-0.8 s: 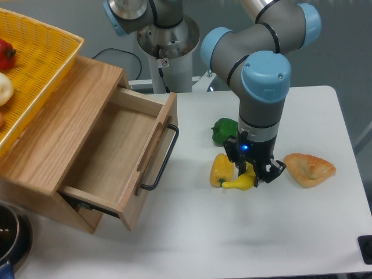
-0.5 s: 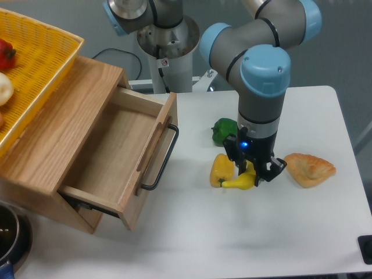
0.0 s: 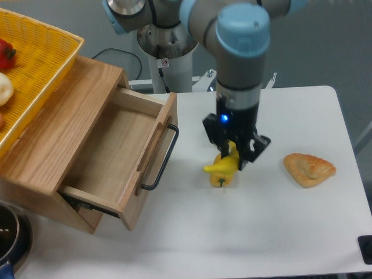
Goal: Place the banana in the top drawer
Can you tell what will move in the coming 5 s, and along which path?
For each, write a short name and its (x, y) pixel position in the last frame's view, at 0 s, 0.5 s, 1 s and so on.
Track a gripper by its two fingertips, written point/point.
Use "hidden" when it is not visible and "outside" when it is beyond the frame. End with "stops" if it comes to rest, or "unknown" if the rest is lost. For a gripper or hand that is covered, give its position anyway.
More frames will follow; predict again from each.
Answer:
yellow banana: (227, 161) (186, 130) (146, 113) (129, 127) (124, 141) (119, 146) (115, 150) (115, 153) (116, 155) (117, 157) (121, 154)
gripper: (240, 167)/(230, 162) (200, 138)/(189, 135) (154, 119)/(144, 115) (140, 136)/(131, 132) (135, 152)/(127, 148) (126, 157)/(118, 153) (122, 160)/(114, 155) (121, 163)/(113, 158) (122, 165)/(115, 160) (123, 166)/(115, 161) (123, 168)/(115, 162)

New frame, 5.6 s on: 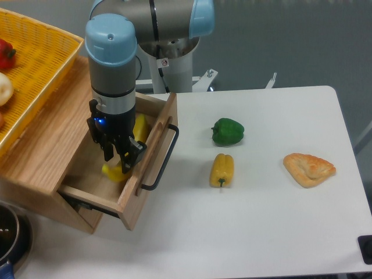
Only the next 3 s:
yellow banana: (128, 150) (133, 151) stops
gripper: (127, 171)/(110, 159) (127, 169)/(109, 157) (126, 157)/(107, 145) (164, 151)/(140, 141) (223, 163)/(186, 150) (248, 176)/(211, 164) (265, 181)/(229, 169)

